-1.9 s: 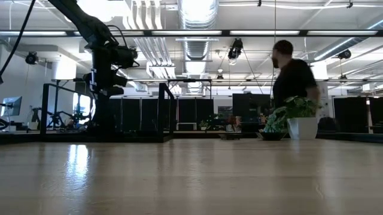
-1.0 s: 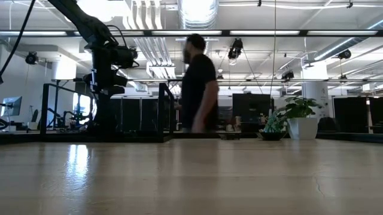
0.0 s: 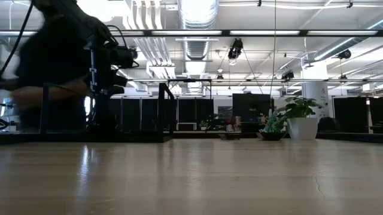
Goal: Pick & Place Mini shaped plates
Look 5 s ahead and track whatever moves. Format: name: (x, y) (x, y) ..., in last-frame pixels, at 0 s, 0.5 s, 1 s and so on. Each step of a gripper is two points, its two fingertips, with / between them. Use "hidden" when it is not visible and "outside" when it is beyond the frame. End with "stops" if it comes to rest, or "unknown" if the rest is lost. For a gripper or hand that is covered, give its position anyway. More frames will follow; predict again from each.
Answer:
black square mini plate: (230, 136) (230, 136) (230, 136) (230, 136) (230, 136) (230, 136) (230, 136) (230, 136) (230, 136) (230, 135) (226, 126)
robot's left gripper: (103, 112)/(103, 112) (103, 112)/(103, 112) (100, 111)/(101, 112) (96, 109)/(97, 110) (108, 82)/(110, 82) (122, 43)/(124, 42) (127, 30)/(128, 28) (127, 29)/(128, 27) (131, 26)/(132, 23) stops
robot's right gripper: outside outside outside outside outside (213, 42)/(215, 44) (224, 84)/(226, 85) (226, 98)/(228, 99) (233, 128)/(237, 129) (236, 138)/(240, 139) (233, 122)/(233, 122)

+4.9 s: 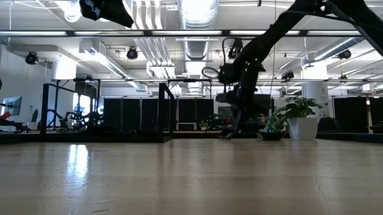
black square mini plate: (229, 135) (214, 88) (198, 42) (184, 34) (169, 26) (158, 19) (157, 20) (156, 20) (151, 23) (119, 39) (109, 70)
robot's left gripper: (131, 25)/(133, 23) (131, 25)/(133, 23) (144, 9)/(144, 6) (159, 20)/(160, 19) (150, 12)/(150, 11) (150, 23)/(151, 22) (150, 23)/(150, 23) (150, 23)/(150, 23) (147, 25)/(147, 25) (114, 38)/(114, 38) (104, 64)/(104, 64)
robot's right gripper: (235, 131)/(235, 131) (229, 74)/(229, 74) (210, 42)/(210, 42) (178, 25)/(178, 25) (171, 25)/(171, 25) (169, 18)/(169, 18) (168, 18)/(168, 18) (167, 17)/(167, 17) (165, 10)/(170, 15) outside outside

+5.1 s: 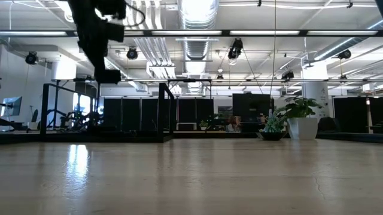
black square mini plate: (108, 76) (108, 107) (112, 128) (112, 130) (112, 133) stops
robot's left gripper: (103, 74)/(103, 74) (104, 113)/(104, 113) (108, 126)/(108, 126) (109, 126)/(109, 126) (114, 115)/(114, 115) (122, 69)/(123, 68) (119, 43)/(119, 41) (123, 48)/(123, 46) (127, 45)/(128, 44) stops
robot's right gripper: outside outside outside outside outside (224, 33)/(227, 35) (255, 88)/(259, 88) (263, 113)/(266, 113) (270, 129)/(272, 128) (269, 135)/(271, 133) (272, 139)/(273, 138)

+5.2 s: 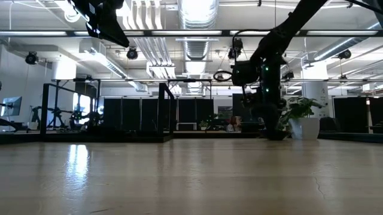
black rounded mini dish: (275, 135) (240, 98) (205, 52) (193, 33) (191, 34) (190, 35) (185, 33) (175, 34) (161, 36) (131, 57) (125, 79)
robot's left gripper: (127, 46)/(128, 43) (127, 45)/(128, 43) (139, 27)/(138, 25) (161, 11)/(159, 9) (177, 22)/(175, 21) (174, 26)/(172, 25) (175, 33)/(173, 32) (173, 34)/(173, 34) (156, 32)/(156, 32) (122, 52)/(122, 52) (117, 76)/(117, 76)
robot's right gripper: (269, 136)/(269, 136) (243, 103)/(243, 103) (206, 47)/(206, 47) (197, 28)/(197, 28) (197, 33)/(197, 33) (197, 33)/(197, 33) (193, 30)/(193, 30) (193, 30)/(192, 30) (195, 6)/(193, 6) outside outside

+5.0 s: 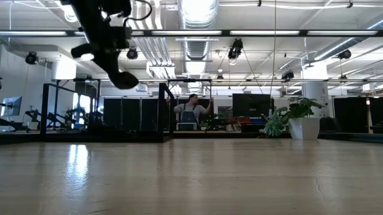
black rounded mini dish: (124, 81) (126, 96) (135, 108) (140, 118) (144, 126) (144, 129) (145, 131) stops
robot's left gripper: (117, 78)/(117, 78) (116, 93)/(116, 93) (129, 109)/(129, 109) (137, 114)/(137, 114) (138, 123)/(138, 123) (139, 125)/(138, 126) (141, 115)/(139, 116) (138, 119)/(137, 121) (139, 117)/(138, 119) (140, 99)/(140, 100) (129, 19)/(129, 19)

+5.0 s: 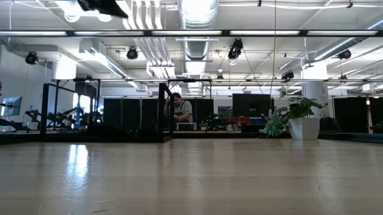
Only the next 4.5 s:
robot's left gripper: (129, 19)/(129, 19) outside outside outside outside outside (102, 32)/(102, 32) (106, 54)/(106, 54) stops
robot's right gripper: outside outside outside outside outside outside outside (299, 30)/(299, 30) stops

